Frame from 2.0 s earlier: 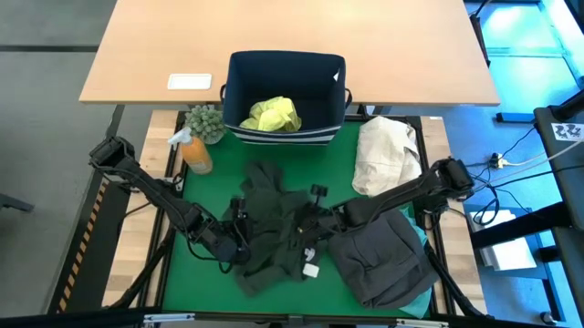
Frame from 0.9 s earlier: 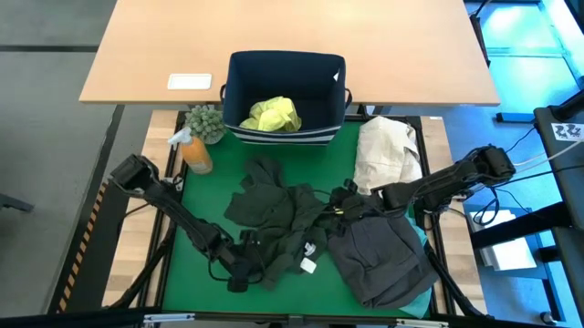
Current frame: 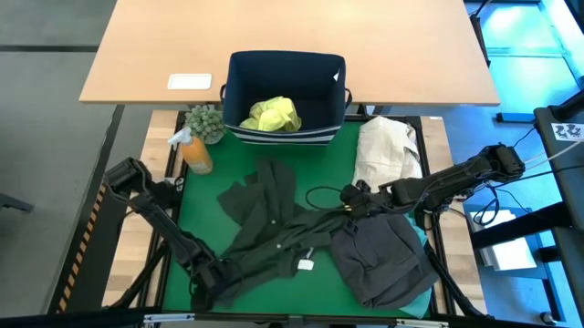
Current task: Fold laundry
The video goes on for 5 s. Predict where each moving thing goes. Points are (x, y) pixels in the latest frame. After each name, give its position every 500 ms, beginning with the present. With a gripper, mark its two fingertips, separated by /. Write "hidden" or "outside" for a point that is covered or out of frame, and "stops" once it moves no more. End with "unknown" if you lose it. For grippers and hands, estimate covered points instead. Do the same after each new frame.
robot's left gripper: (204, 286)/(204, 293) (220, 274)/(220, 274) (217, 278)/(217, 278) (221, 274)/(219, 282) (247, 237)/(248, 247) (262, 217)/(263, 225) (258, 212)/(260, 220) (233, 212)/(235, 219) (234, 208)/(236, 215) (253, 204)/(255, 212) (268, 254)/(267, 262)
robot's right gripper: (336, 210)/(336, 210) (336, 217)/(336, 216) (336, 223)/(337, 217) (332, 225)/(332, 218) (325, 225)/(324, 217) (301, 217)/(301, 210) (296, 210)/(296, 209) (321, 209)/(321, 208) (331, 208)/(331, 208) (311, 205)/(311, 205) (309, 211)/(309, 211)

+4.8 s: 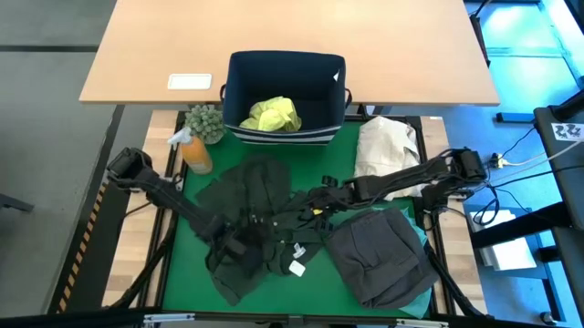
dark green button-up shirt: (260, 230) (259, 230) (256, 232) (256, 232) (256, 232) (256, 232) (249, 243) (246, 246) (246, 246) (252, 243) (255, 241)
robot's left gripper: (268, 233)/(268, 241) (244, 281)/(243, 289) (214, 299)/(212, 307) (254, 269)/(254, 273) (270, 269)/(269, 271) (255, 277)/(255, 280) (210, 312)/(210, 314) (219, 294)/(218, 295) (234, 234)/(234, 234) (236, 215)/(236, 215) (223, 200)/(223, 200)
robot's right gripper: (311, 208)/(311, 208) (309, 219)/(309, 219) (318, 253)/(318, 253) (304, 234)/(304, 233) (291, 203)/(291, 202) (290, 195)/(290, 195) (290, 195)/(290, 195) (288, 196)/(288, 196) (284, 201)/(284, 200) (310, 190)/(311, 190) (339, 183)/(339, 183)

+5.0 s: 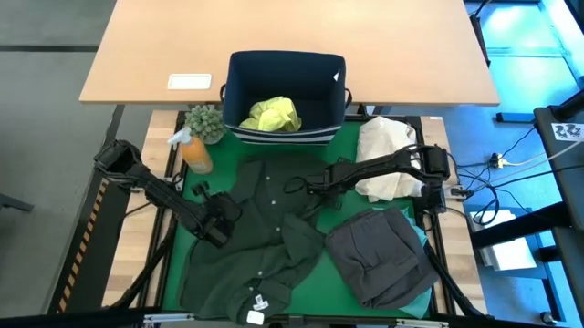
dark green button-up shirt: (255, 241) (255, 241) (255, 241) (256, 239) (256, 239) (257, 238) (259, 233) (264, 227) (267, 224) stops
robot's left gripper: (223, 200)/(223, 200) (235, 191)/(235, 191) (244, 177)/(244, 177) (223, 174)/(223, 174) (242, 171)/(242, 171) (253, 180)/(253, 180) (232, 173)/(232, 173) (239, 166)/(239, 166) (251, 189)/(251, 189) (244, 219)/(244, 219) (231, 195)/(231, 195)
robot's right gripper: (339, 183)/(339, 183) (328, 186)/(328, 186) (330, 190)/(330, 190) (343, 192)/(343, 192) (337, 176)/(337, 176) (319, 193)/(319, 193) (331, 185)/(331, 185) (336, 182)/(337, 182) (330, 195)/(330, 195) (308, 226)/(308, 226) (307, 212)/(307, 211)

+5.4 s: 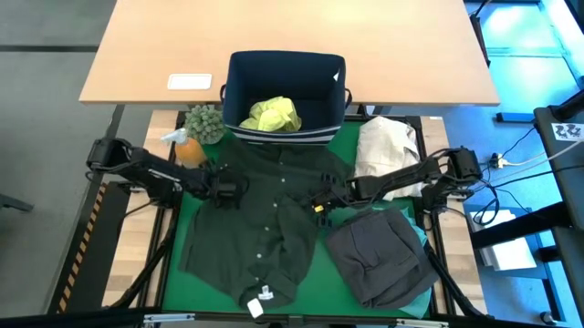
robot's left gripper: (226, 179)/(226, 179) (239, 179)/(239, 179) (268, 209)/(268, 209) (267, 211)/(267, 211) (267, 210)/(267, 210) (267, 212)/(267, 212) (268, 215)/(268, 215) (266, 224)/(266, 224) (266, 228)/(266, 228) (255, 229)/(255, 229) (266, 242)/(267, 242)
robot's right gripper: (309, 204)/(310, 203) (316, 200)/(316, 200) (312, 229)/(312, 227) (313, 249)/(308, 234) (301, 243)/(301, 226) (308, 235)/(310, 220) (312, 238)/(312, 235) (302, 234)/(302, 231) (279, 236)/(279, 232) (267, 228)/(267, 224) (267, 216)/(267, 212)

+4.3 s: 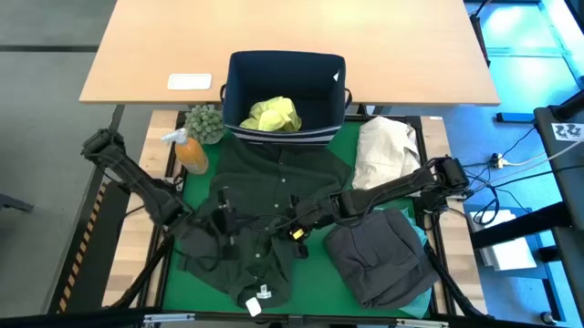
robot's left gripper: (258, 219)/(258, 219) (263, 239)/(263, 239) (270, 236)/(272, 242) (274, 227)/(282, 236) (275, 226)/(282, 235) (274, 242)/(274, 242) (263, 241)/(263, 241) (262, 241)/(262, 241) (260, 251)/(260, 251) (263, 271)/(263, 271) (267, 290)/(267, 290)
robot's right gripper: (271, 235)/(271, 231) (266, 217)/(267, 213) (270, 216)/(270, 213) (270, 216)/(270, 213) (270, 216)/(270, 213) (315, 215)/(313, 208) (324, 213)/(321, 201) (339, 200)/(336, 189) (345, 189)/(345, 188) (352, 177)/(352, 177) (331, 166)/(331, 166)

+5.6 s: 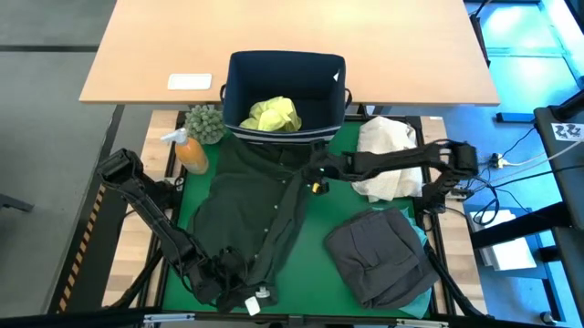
robot's left gripper: (245, 287)/(245, 287) (244, 289)/(244, 289) (243, 290)/(243, 290) (243, 290)/(243, 290) (241, 293)/(241, 293) (239, 296)/(239, 296) (239, 296)/(239, 296) (233, 303)/(233, 303) (240, 296)/(240, 296) stops
robot's right gripper: (303, 164)/(303, 164) (294, 171)/(293, 168) (314, 183)/(312, 173) (316, 172)/(316, 172) (324, 158)/(324, 158) (333, 163)/(333, 163) (316, 174)/(316, 174) (319, 178)/(319, 178) (327, 168)/(327, 168) (303, 202)/(303, 202) (290, 243)/(290, 243)

